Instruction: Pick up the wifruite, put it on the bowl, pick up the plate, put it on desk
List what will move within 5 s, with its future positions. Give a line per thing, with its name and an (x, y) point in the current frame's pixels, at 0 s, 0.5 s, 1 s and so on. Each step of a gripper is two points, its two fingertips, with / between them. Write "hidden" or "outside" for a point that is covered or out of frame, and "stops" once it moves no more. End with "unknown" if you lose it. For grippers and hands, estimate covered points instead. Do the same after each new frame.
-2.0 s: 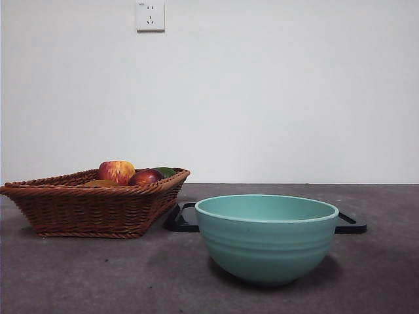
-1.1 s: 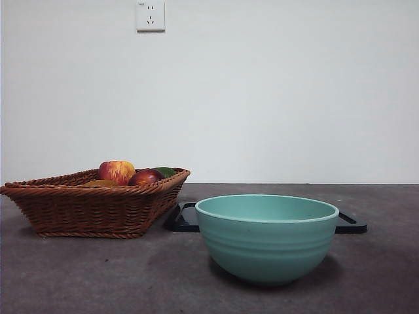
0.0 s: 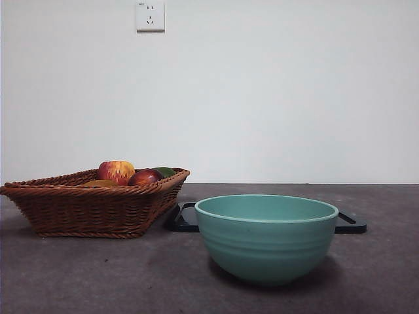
brown kiwi fruit: (100, 194) (100, 194) (100, 194) (100, 194) (100, 194) (100, 194) (100, 194) (103, 170) (182, 123) (256, 192) (262, 225)
left gripper: outside outside outside outside outside (64, 105)/(117, 91) (75, 182)/(127, 179) (86, 166)/(127, 169) (164, 120)/(213, 118) (239, 188)/(292, 193) (244, 222)/(295, 226)

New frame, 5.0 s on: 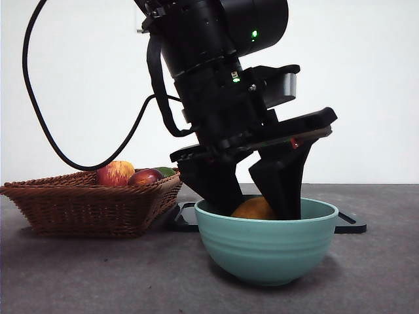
brown kiwi fruit: (261, 225) (270, 235) (270, 235) (270, 235) (270, 235) (270, 235) (270, 235) (270, 235) (271, 235) (258, 215) hidden
teal bowl: (266, 238) (266, 238) (266, 238) (266, 238) (266, 238) (266, 238) (266, 238) (266, 238) (267, 238) (253, 217) (239, 150)
left gripper: (244, 223)/(295, 228) (248, 192)/(302, 191) (161, 53)/(206, 32) (66, 22)/(92, 0) (38, 42)/(60, 0) (36, 46)/(58, 0) (36, 46)/(58, 0) (37, 44)/(59, 0) (38, 44)/(59, 0) stops
right gripper: outside outside outside outside outside outside (363, 111)/(410, 146) (315, 185)/(351, 197) (308, 221)/(318, 225) (294, 196)/(303, 199) (274, 137)/(280, 141)

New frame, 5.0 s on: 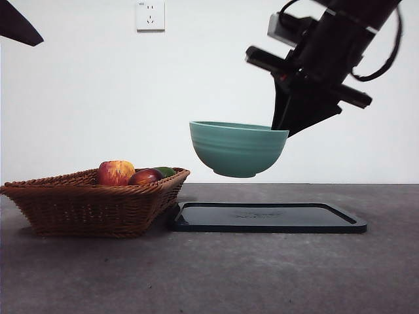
teal bowl: (238, 148) (254, 195) stops
left gripper: (41, 43)/(61, 0) (41, 43)/(61, 0) (41, 43)/(61, 0) (41, 43)/(61, 0) (41, 43)/(61, 0) (41, 43)/(61, 0) (43, 42)/(63, 0) (97, 35)/(120, 0) (191, 62)/(221, 30) (229, 132)/(261, 117) (240, 172)/(273, 169)
right gripper: (274, 135)/(280, 139) (283, 183)/(289, 185) (277, 186)/(293, 189) (294, 90)/(314, 98) outside (386, 18)/(402, 43) (386, 17)/(403, 42) (385, 16)/(402, 41) (385, 16)/(401, 41) (398, 22)/(415, 46) outside

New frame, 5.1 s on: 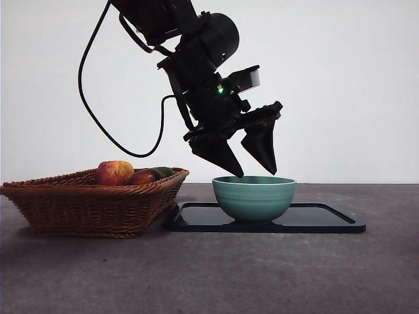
brown kiwi fruit: hidden hidden hidden (243, 79) (139, 22) (94, 127) (101, 197) (105, 196) stops
left gripper: (242, 177)/(274, 174) (245, 187)/(276, 186) (246, 175)/(271, 172) (229, 72)/(258, 67) (124, 10)/(155, 9) (77, 119)/(112, 118) (88, 189)/(118, 188) (84, 148)/(126, 142) (67, 58)/(103, 22) (53, 53)/(81, 5) (54, 53)/(81, 5)

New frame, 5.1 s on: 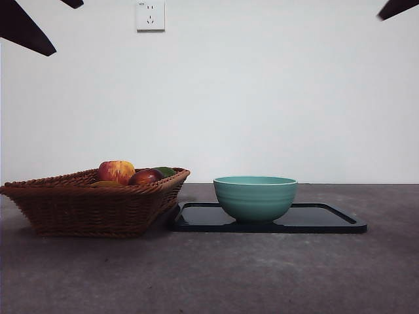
teal bowl: (255, 198) (255, 198) (255, 198) (255, 193) (259, 151) (276, 50) (270, 168) (264, 230) (263, 235) stops
left gripper: (54, 53)/(81, 5) (61, 47)/(83, 0) stops
right gripper: (354, 0)/(380, 18) (298, 86)/(327, 95) (282, 166)/(306, 171) (284, 184)/(297, 188) (291, 139)/(298, 143) (314, 37)/(324, 43) (305, 143)/(315, 148) (296, 210)/(311, 214) (292, 193)/(320, 196) (320, 99)/(348, 113) (366, 11)/(386, 45)

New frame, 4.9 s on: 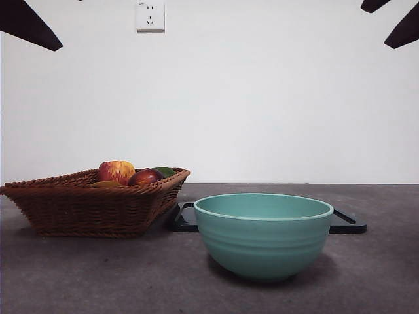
left gripper: (60, 47)/(82, 0) (63, 40)/(79, 9) (67, 31)/(75, 19) outside outside outside outside outside outside outside outside
right gripper: (365, 9)/(387, 45) (369, 19)/(384, 42) (372, 25)/(380, 37) stops

